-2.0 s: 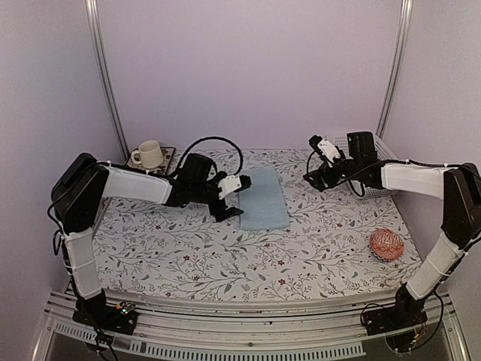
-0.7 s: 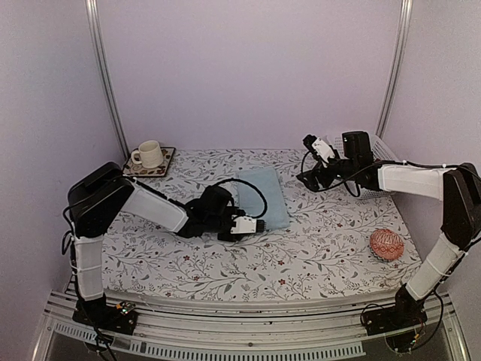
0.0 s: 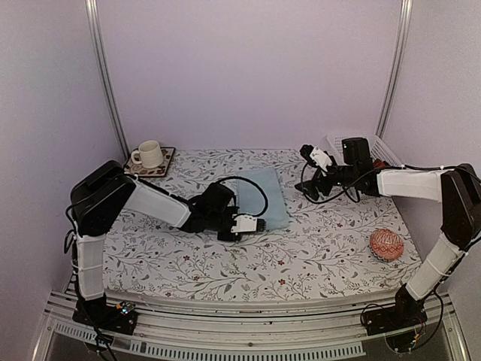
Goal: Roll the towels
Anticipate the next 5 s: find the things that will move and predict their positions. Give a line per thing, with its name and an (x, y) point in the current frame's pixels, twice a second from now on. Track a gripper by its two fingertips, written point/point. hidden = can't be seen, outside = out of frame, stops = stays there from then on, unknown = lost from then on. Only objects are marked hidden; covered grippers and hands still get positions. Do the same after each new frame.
robot's left gripper: (247, 228)/(247, 228) (245, 229)/(245, 229) (241, 223)/(241, 223) (241, 221)/(241, 222) (240, 221)/(240, 222) (232, 218)/(233, 233) (235, 215)/(236, 236) (235, 212)/(238, 232) (237, 214)/(242, 229) (236, 206)/(242, 221) (240, 202)/(247, 215)
robot's right gripper: (295, 187)/(308, 164) (285, 223)/(283, 192) (276, 243)/(272, 213) (274, 236)/(274, 212) (274, 224)/(274, 223) (272, 228)/(272, 227) (273, 222)/(273, 221) stops

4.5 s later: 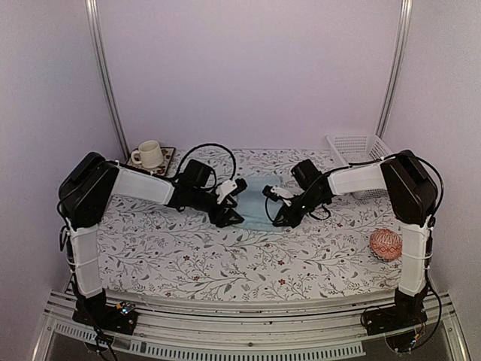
robot's left gripper: (236, 206)/(242, 221) (240, 202)/(247, 215) (242, 205)/(248, 218) (239, 207)/(246, 219) (238, 206)/(245, 218) (238, 206)/(246, 218) (240, 206)/(248, 216) (240, 206)/(248, 216) (240, 206)/(247, 215) (226, 203)/(238, 219) (227, 200)/(232, 222)
robot's right gripper: (276, 224)/(276, 223) (276, 224)/(276, 223) (276, 223)/(276, 222) (276, 222)/(277, 221) (275, 223)/(280, 216) (285, 233)/(289, 209) (273, 237)/(273, 217) (270, 234)/(271, 217) (270, 226)/(270, 221) (267, 230)/(267, 228) (271, 235)/(271, 234)

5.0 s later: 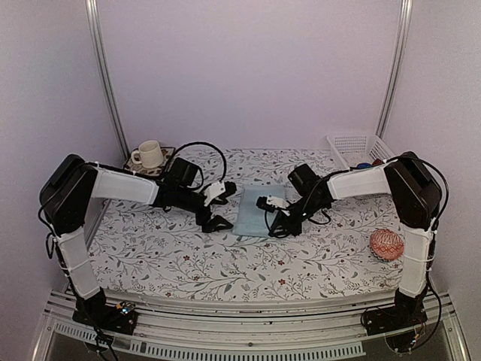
robot's left gripper: (228, 204)/(232, 227) (240, 217)/(239, 242) (241, 224)/(241, 239) (244, 231)/(244, 232) (245, 234)/(245, 235) (247, 232)/(247, 233) (247, 232)/(247, 232) (246, 232)/(247, 232) (246, 231)/(246, 233) (233, 220)/(236, 234) (222, 213)/(226, 237)
robot's right gripper: (271, 234)/(271, 233) (271, 234)/(271, 233) (271, 234)/(271, 233) (273, 232)/(276, 228) (283, 227)/(287, 213) (276, 242)/(275, 220) (273, 242)/(271, 222) (273, 241)/(273, 223) (272, 235)/(273, 225) (267, 232)/(267, 229) (267, 237)/(268, 235)

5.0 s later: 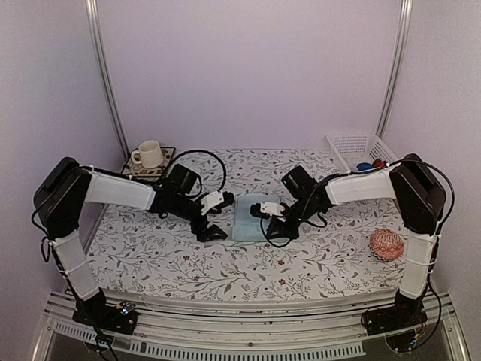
robot's left gripper: (222, 213)/(226, 237) (239, 219)/(239, 248) (243, 227)/(242, 248) (244, 237)/(243, 238) (249, 239)/(249, 240) (244, 233)/(244, 234) (242, 230)/(242, 230) (241, 229)/(241, 229) (241, 229)/(241, 229) (241, 229)/(241, 229) (233, 222)/(237, 227)
robot's right gripper: (267, 237)/(268, 235) (266, 238)/(267, 237) (266, 238)/(266, 237) (266, 239)/(268, 234) (279, 239)/(280, 221) (278, 241)/(278, 219) (273, 243)/(270, 223) (272, 245)/(269, 226) (269, 241)/(267, 222) (264, 233)/(264, 222) (261, 232)/(261, 228)

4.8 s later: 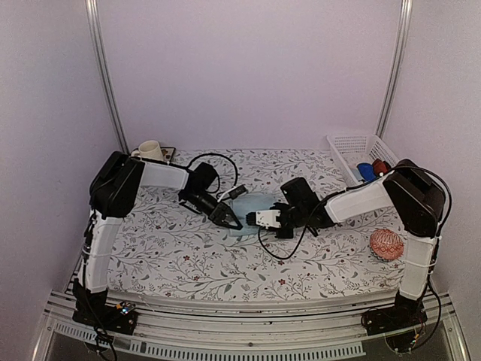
light blue towel: (253, 215) (251, 223) (250, 226) (250, 226) (251, 226) (253, 225) (254, 219) (254, 217) (254, 217) (253, 220) (251, 222)
robot's left gripper: (238, 227)/(240, 228) (214, 215)/(223, 229) (227, 216)/(230, 243) (237, 229)/(237, 251) (242, 234)/(242, 237) (244, 235)/(244, 237) (244, 227)/(244, 228) (243, 223)/(244, 224) (243, 223)/(244, 224) (232, 219)/(237, 228) (223, 206)/(229, 225)
robot's right gripper: (262, 229)/(262, 225) (261, 237)/(261, 233) (259, 239)/(259, 237) (258, 237)/(259, 234) (259, 236)/(261, 232) (275, 235)/(277, 220) (276, 235)/(274, 214) (269, 237)/(266, 217) (265, 231)/(264, 220) (264, 227)/(264, 224) (263, 234)/(263, 231)

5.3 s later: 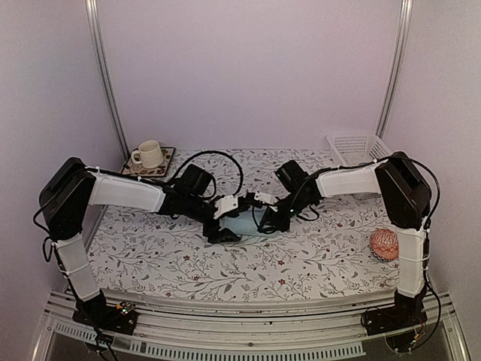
light blue towel: (250, 223) (251, 223) (252, 223) (253, 224) (254, 224) (255, 223) (253, 223) (254, 223) (256, 221) (258, 219) (259, 219)
robot's left gripper: (238, 217)/(239, 240) (239, 221)/(239, 240) (243, 225)/(243, 230) (245, 232)/(245, 234) (247, 228)/(247, 229) (249, 227)/(249, 228) (247, 225)/(247, 229) (224, 207)/(231, 223) (223, 197)/(229, 217) (248, 208)/(251, 226) (246, 205)/(253, 221)
robot's right gripper: (260, 231)/(260, 229) (260, 230)/(261, 228) (260, 230)/(261, 228) (274, 235)/(276, 221) (276, 241)/(275, 220) (268, 241)/(266, 224) (265, 230)/(265, 226) (263, 230)/(263, 227) (262, 224)/(262, 222) (261, 223)/(261, 221) (262, 220)/(263, 219)

